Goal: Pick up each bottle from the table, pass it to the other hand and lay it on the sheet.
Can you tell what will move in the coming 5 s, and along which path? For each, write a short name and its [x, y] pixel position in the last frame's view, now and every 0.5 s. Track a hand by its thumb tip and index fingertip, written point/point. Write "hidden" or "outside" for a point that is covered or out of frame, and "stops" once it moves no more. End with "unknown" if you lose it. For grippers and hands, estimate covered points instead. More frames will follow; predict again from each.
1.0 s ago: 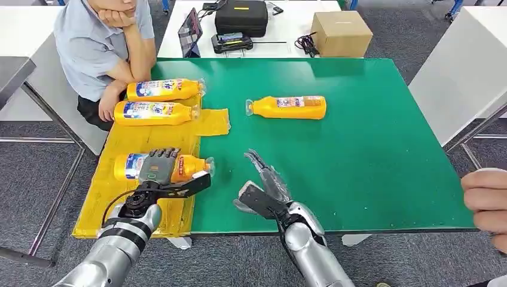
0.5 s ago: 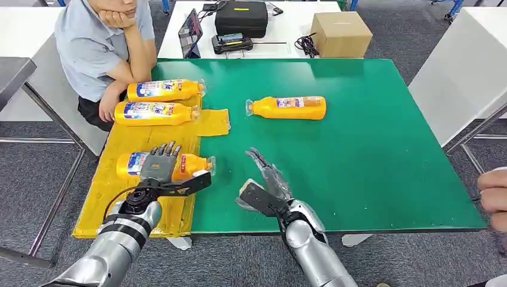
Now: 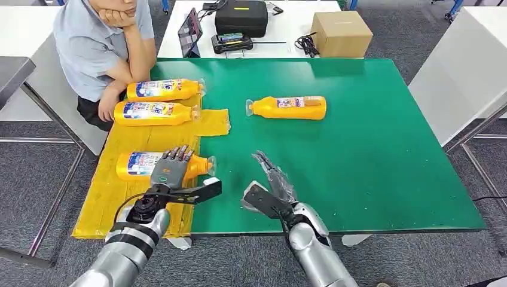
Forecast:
orange detergent bottle: [165, 164] [165, 164] [165, 164] [165, 164] [165, 164] [154, 139] [150, 132] stops
orange detergent bottle: [288, 107] [288, 107] [289, 118] [295, 172] [293, 182] [293, 182] [293, 180] [299, 180] [306, 178] [293, 164] [267, 144]
left robot hand: [198, 181]/[193, 149] [209, 185]/[202, 143] [217, 191]/[200, 141] [225, 200]/[200, 146] [230, 201]/[205, 146] [238, 202]/[216, 146] [244, 204]/[223, 147] [250, 201]/[230, 144] [248, 195]/[224, 138] [239, 186]/[213, 140] [226, 176]/[204, 147]
right robot hand: [242, 204]/[253, 155] [248, 204]/[262, 158] [267, 199]/[287, 160] [286, 201]/[304, 156] [284, 200]/[302, 153] [295, 197]/[308, 155] [301, 197]/[313, 159] [318, 200]/[322, 165] [328, 199]/[328, 166] [314, 189]/[314, 156] [287, 174]/[288, 139]
seated person's left hand (as seen in the image): [108, 12]/[118, 9] [141, 23]/[152, 19] [251, 109]/[264, 104] [257, 163]/[270, 163] [231, 155]/[234, 172] [170, 130]/[176, 141] [120, 21]/[122, 29] [123, 14]/[132, 12] [122, 14]/[133, 8] stops

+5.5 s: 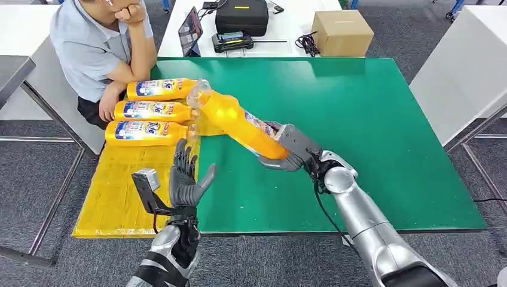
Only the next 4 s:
orange detergent bottle: [240, 124] [208, 140] [207, 143] [207, 144] [224, 153] [207, 153] [166, 153] [157, 161] [151, 168]
left robot hand: [214, 166]/[195, 155] [219, 152]/[196, 143] [220, 151]/[195, 142] [223, 151]/[197, 140] [241, 169]/[218, 142] [224, 167]/[208, 131] [179, 166]/[179, 134] [176, 174]/[175, 141] [173, 181]/[171, 147]
right robot hand: [259, 159]/[262, 122] [232, 178]/[232, 141] [227, 183]/[230, 147] [227, 185]/[231, 147] [231, 199]/[235, 158] [240, 207]/[242, 160] [237, 218]/[238, 169] stops
seated person's left hand (as seen in the image): [117, 15]/[129, 9] [116, 15]/[128, 9] [116, 16]/[128, 9] [120, 13]/[132, 7] [119, 12]/[130, 6] [109, 11]/[121, 6] [106, 12]/[118, 8] [104, 12]/[115, 8] [101, 12]/[113, 9]

